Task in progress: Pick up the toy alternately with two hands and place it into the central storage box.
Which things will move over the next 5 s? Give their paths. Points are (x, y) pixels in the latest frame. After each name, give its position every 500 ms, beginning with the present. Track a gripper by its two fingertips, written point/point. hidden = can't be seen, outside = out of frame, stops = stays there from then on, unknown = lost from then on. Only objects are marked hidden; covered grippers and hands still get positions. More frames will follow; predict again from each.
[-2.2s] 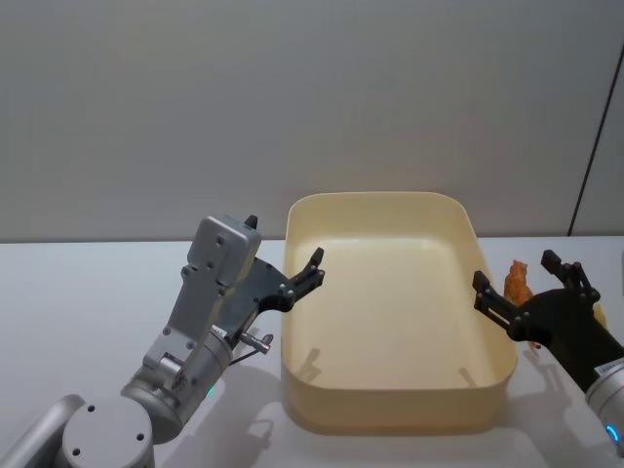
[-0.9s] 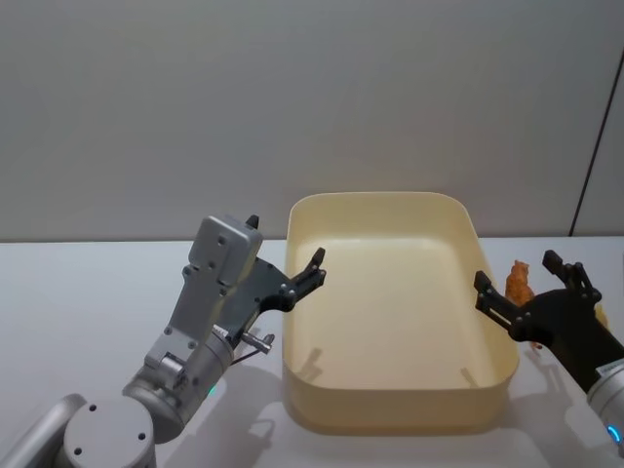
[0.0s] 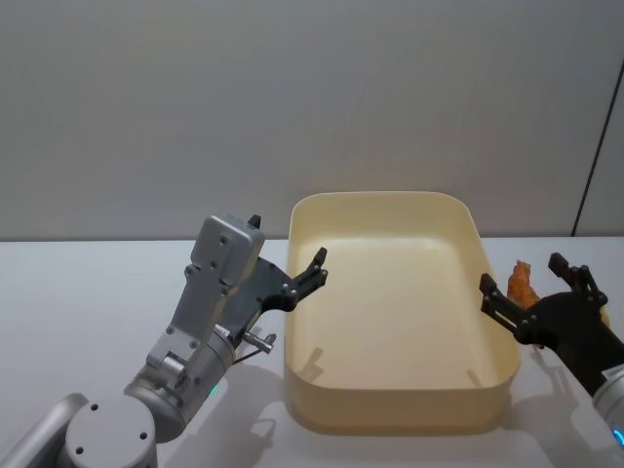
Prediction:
yellow toy cow: (598, 343) (598, 343) (598, 343) (598, 343) (598, 343) (605, 342) (615, 336) (622, 302) (620, 246) (578, 220) (479, 214)
robot's right gripper: (481, 278)/(546, 257) (521, 291)/(589, 273) (569, 313)/outside (561, 338)/outside (570, 360)/outside (585, 364)/(620, 357) (601, 366)/(609, 364) (614, 336)/(620, 334) (621, 280)/outside (562, 237)/(568, 235) (446, 238)/(456, 234)

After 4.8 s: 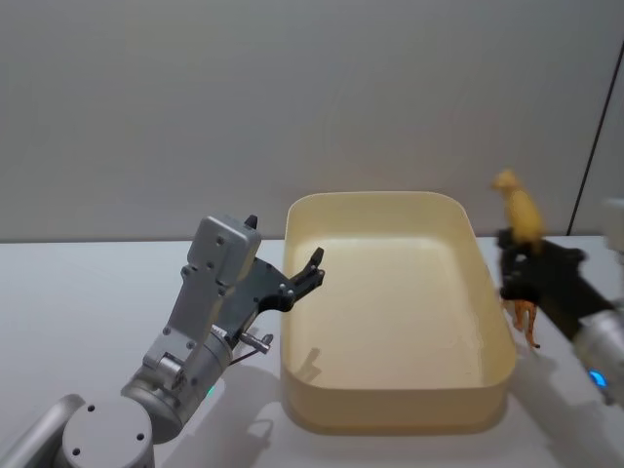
yellow toy cow: (521, 212) (417, 217) (421, 213) (398, 229) (366, 264) (332, 302) stops
robot's right gripper: (501, 233)/(507, 231) (395, 242)/(419, 233) (371, 251)/(419, 227) (367, 263)/(414, 224) (359, 285)/(394, 231) (378, 291)/(404, 230) (405, 261)/(439, 204) (445, 236)/(493, 190) (511, 235)/(572, 206) (567, 279)/outside (551, 293)/(612, 285)

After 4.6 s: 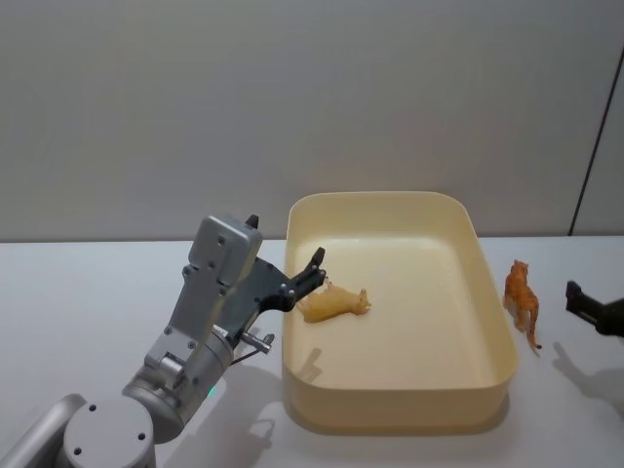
orange toy tiger: (521, 298) (521, 298) (521, 298) (521, 298) (518, 297) (519, 295) (513, 281) (485, 250) (457, 219) (428, 258) (399, 315)
robot's right gripper: (568, 286)/outside (546, 292)/(607, 285) (529, 300)/(588, 291) (500, 299)/(556, 287) (495, 295)/(528, 287) (500, 294)/(517, 289) (522, 282)/(540, 277) (512, 223)/(531, 217) (452, 211)/(469, 204) (388, 224)/(419, 210) (405, 219)/(455, 198)

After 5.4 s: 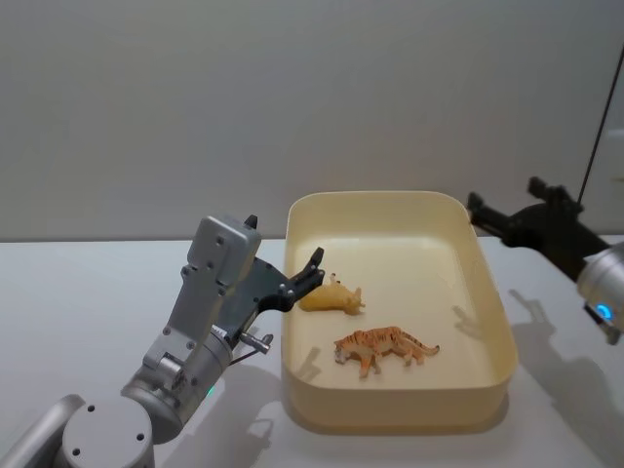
black toy animal: hidden hidden hidden hidden (228, 307) (223, 305) (219, 303) (216, 295) (215, 255) (245, 211) (300, 205)
robot's left gripper: (251, 225)/(313, 256) (246, 231)/(308, 260) (224, 245)/(286, 268) (209, 252)/(267, 271) (191, 269)/(248, 285) (184, 286)/(240, 300) (189, 294)/(232, 304) (200, 297)/(220, 302) (199, 254)/(219, 259) (229, 203)/(249, 211) (284, 198)/(302, 208)
robot's right gripper: (472, 197)/(529, 181) (516, 185)/(578, 171) (529, 181)/(592, 168) (533, 180)/(596, 167) stops

